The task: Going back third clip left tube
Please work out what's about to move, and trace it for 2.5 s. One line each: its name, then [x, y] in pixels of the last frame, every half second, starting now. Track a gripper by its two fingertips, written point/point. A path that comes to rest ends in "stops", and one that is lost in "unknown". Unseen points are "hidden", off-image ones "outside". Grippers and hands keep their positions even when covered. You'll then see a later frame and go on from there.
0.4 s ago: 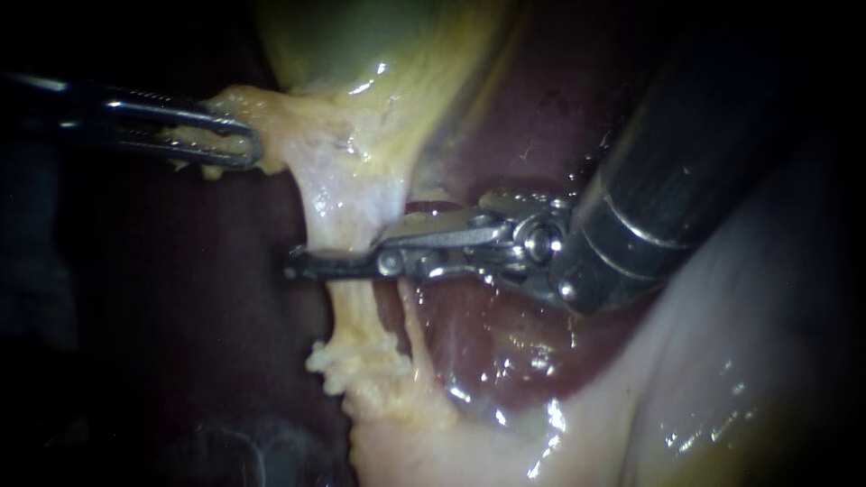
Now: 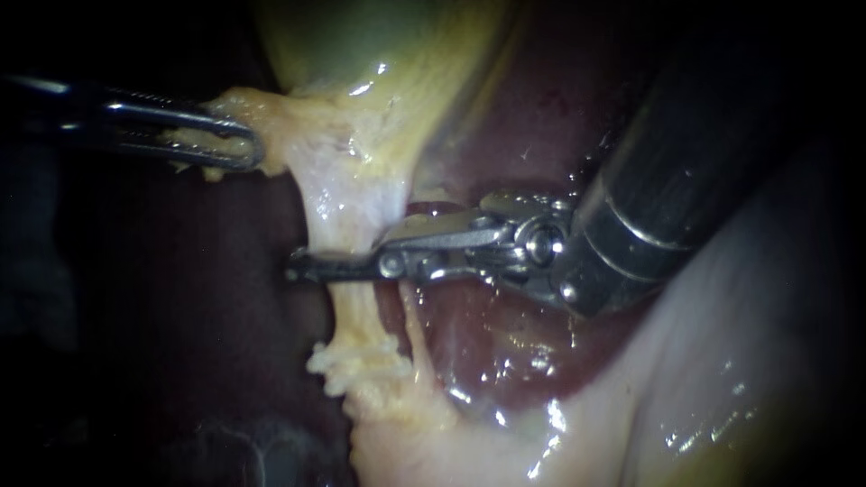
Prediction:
white surgical clip: [336, 265] [334, 254] [361, 248] [341, 242] [340, 245] [346, 249]
pale tissue tube: [353, 285] [352, 282] [373, 281] [354, 277] stops
right gripper: [287, 273]/[294, 258] [279, 294]/[308, 247] [320, 304]/[352, 233] [403, 330]/[408, 248] [479, 323]/[475, 236] [537, 310]/[530, 219]

